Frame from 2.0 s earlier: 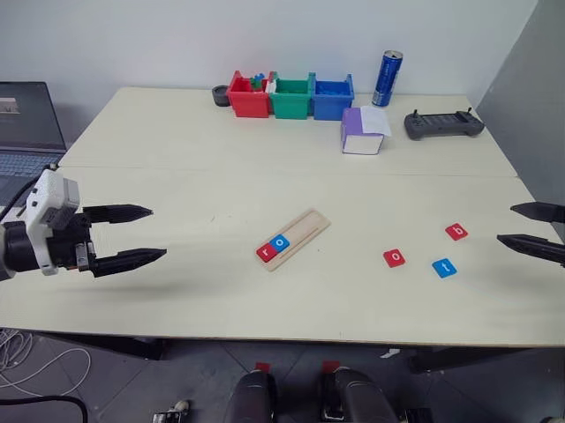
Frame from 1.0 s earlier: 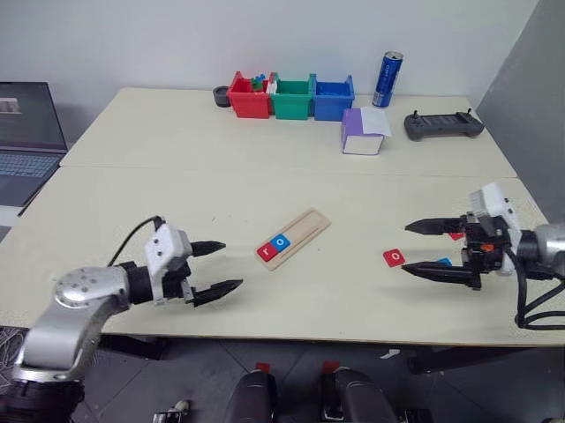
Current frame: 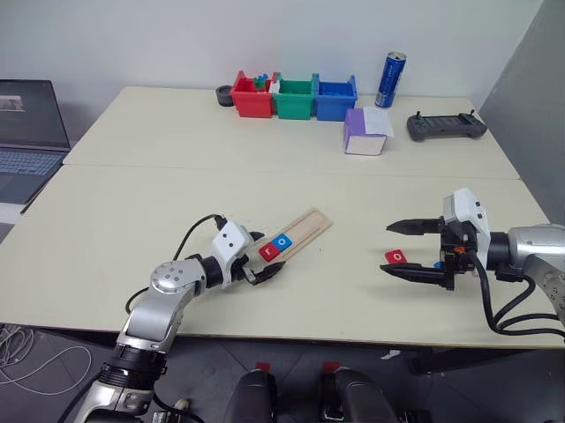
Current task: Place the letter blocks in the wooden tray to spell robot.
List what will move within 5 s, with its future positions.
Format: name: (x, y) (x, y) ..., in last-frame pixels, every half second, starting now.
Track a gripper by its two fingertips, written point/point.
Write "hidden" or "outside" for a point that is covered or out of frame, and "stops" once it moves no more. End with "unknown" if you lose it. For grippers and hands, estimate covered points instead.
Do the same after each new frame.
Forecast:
wooden tray: (294, 240) (294, 240) (294, 240) (301, 242) (316, 277) (321, 282) stops
red letter r block: (269, 251) (269, 251) (269, 251) (275, 250) (284, 276) (289, 277) stops
blue letter o block: (282, 242) (282, 242) (282, 242) (291, 243) (304, 274) (309, 277) stops
left gripper: (265, 234)/(286, 262) (267, 235)/(288, 261) (270, 235)/(290, 261) (275, 238)/(290, 263) (290, 262)/(293, 295) (295, 263)/(295, 298) (301, 263)/(298, 299) (275, 246)/(275, 286) (239, 228)/(240, 270) (230, 236)/(228, 278) (213, 240)/(210, 284)
right gripper: (386, 228)/(380, 266) (388, 230)/(380, 267) (389, 229)/(381, 265) (390, 232)/(381, 267) (391, 261)/(387, 305) (387, 273)/(386, 316) (388, 276)/(386, 320) (421, 256)/(411, 292) (467, 232)/(446, 256) (477, 228)/(454, 247) (474, 219)/(450, 238)

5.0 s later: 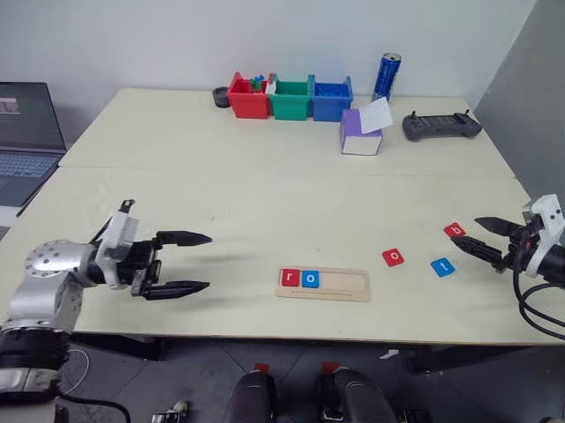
red letter b block: (455, 231) (455, 231) (451, 230) (446, 228) (430, 239) (400, 279) (398, 281) (395, 282) (395, 282) (390, 275) (383, 273)
left gripper: (213, 240)/(210, 284) (196, 237)/(195, 279) (197, 243)/(195, 286) (192, 241)/(191, 283) (190, 239)/(190, 281) (194, 238)/(194, 278) (195, 242)/(194, 284) (195, 246)/(193, 289) (198, 244)/(194, 289) stops
right gripper: (474, 219)/(450, 238) (471, 214)/(443, 226) (463, 224)/(436, 233) (454, 223)/(434, 229) (439, 236)/(418, 240) (411, 278)/(389, 281) (407, 274)/(395, 290) (404, 269)/(400, 299) (399, 271)/(405, 311) (391, 266)/(397, 306) (382, 263)/(390, 304)

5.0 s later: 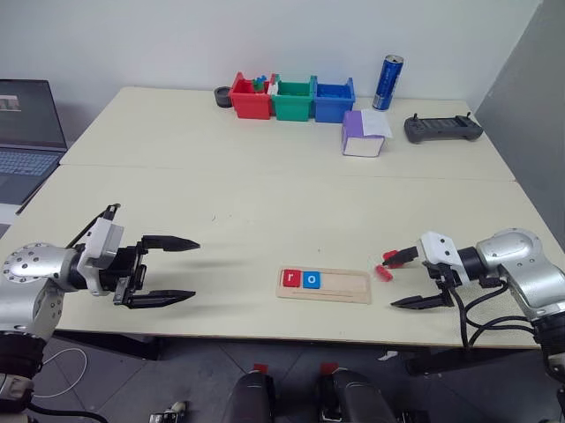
blue letter o block: (312, 280) (312, 280) (312, 280) (312, 280) (312, 280) (312, 280) (312, 280) (309, 279) (309, 279) (302, 279) (299, 279)
red letter b block: (383, 273) (380, 278) (380, 278) (380, 278) (382, 277) (382, 275) (350, 275) (333, 280) (328, 279) (320, 278) (317, 278)
left gripper: (200, 246)/(196, 293) (199, 244)/(195, 292) (199, 246)/(197, 293) (205, 237)/(202, 282) (207, 236)/(204, 280) (207, 236)/(203, 280) (210, 239)/(207, 284) (206, 247)/(201, 293) stops
right gripper: (382, 263)/(390, 304) (386, 262)/(386, 300) (388, 267)/(367, 295) (398, 272)/(370, 292) (402, 270)/(376, 282) (393, 270)/(378, 283) (354, 266)/(351, 285) (335, 270)/(336, 289) (329, 269)/(330, 288) (320, 268)/(322, 287) (318, 269)/(320, 288)

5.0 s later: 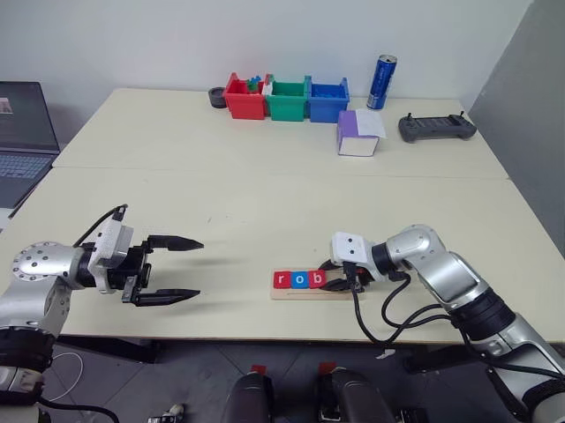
red letter o block: hidden hidden hidden hidden hidden (391, 254) (394, 255) (397, 258) (389, 276) (390, 284) (392, 285)
left gripper: (204, 246)/(200, 292) (204, 247)/(200, 292) (204, 247)/(200, 293) (203, 247)/(200, 293) (205, 243)/(202, 288) (210, 241)/(207, 285) (211, 242)/(207, 286) (210, 239)/(207, 283) (212, 235)/(209, 277) (215, 233)/(211, 275) (210, 237)/(206, 280)
right gripper: (318, 269)/(320, 288) (320, 269)/(321, 288) (318, 269)/(318, 288) (315, 268)/(316, 293) (340, 250)/(337, 279) (411, 239)/(387, 252) (408, 247)/(383, 257) (408, 255)/(388, 261) (400, 272)/(377, 277) (410, 266)/(385, 280) (412, 255)/(400, 287)

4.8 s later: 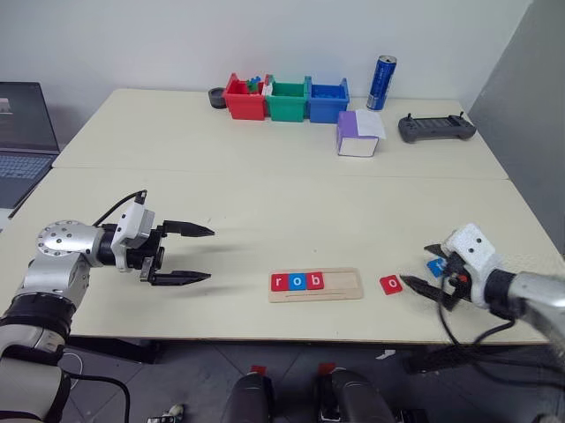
red letter o block: (391, 285) (393, 285) (392, 284) (366, 269) (344, 274) (333, 277) (331, 278) stops
left gripper: (215, 233)/(211, 275) (204, 243)/(200, 288) (200, 244)/(195, 290) (199, 241)/(194, 288) (201, 243)/(197, 290) (201, 245)/(197, 292) (198, 246)/(194, 293) stops
right gripper: (424, 248)/(399, 276) (395, 265)/(403, 305) (388, 271)/(395, 298) (368, 258)/(370, 279) (346, 264)/(347, 285) (335, 267)/(337, 287) (333, 268)/(336, 287) (334, 270)/(337, 289) (333, 270)/(336, 290) (329, 266)/(334, 293) (327, 259)/(333, 298)

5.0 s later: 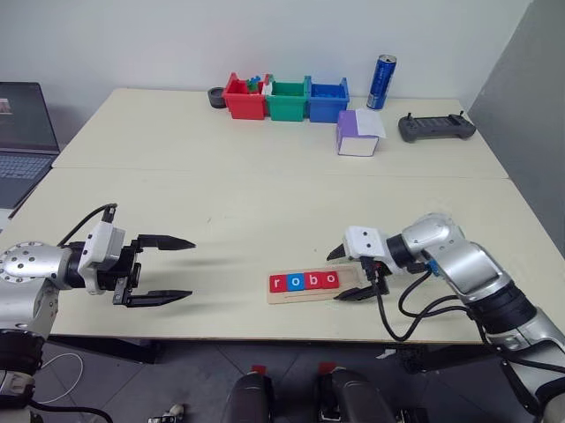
blue letter t block: (439, 268) hidden hidden hidden (438, 267) (437, 266) (434, 266) (414, 268) (393, 271) stops
left gripper: (196, 246)/(192, 293) (196, 245)/(193, 292) (197, 244)/(194, 291) (197, 244)/(194, 290) (203, 244)/(200, 291) (216, 246)/(212, 291) (222, 245)/(217, 290) (221, 245)/(216, 289) (221, 245)/(215, 289) (214, 246)/(210, 292) (206, 249)/(203, 296)
right gripper: (327, 259)/(333, 298) (327, 270)/(329, 295) (327, 280)/(325, 292) (337, 268)/(335, 274) (395, 249)/(381, 257) (461, 251)/(431, 261) (444, 263)/(424, 269) (426, 262)/(404, 271) (407, 261)/(384, 274) (404, 254)/(397, 278) (391, 258)/(397, 284)

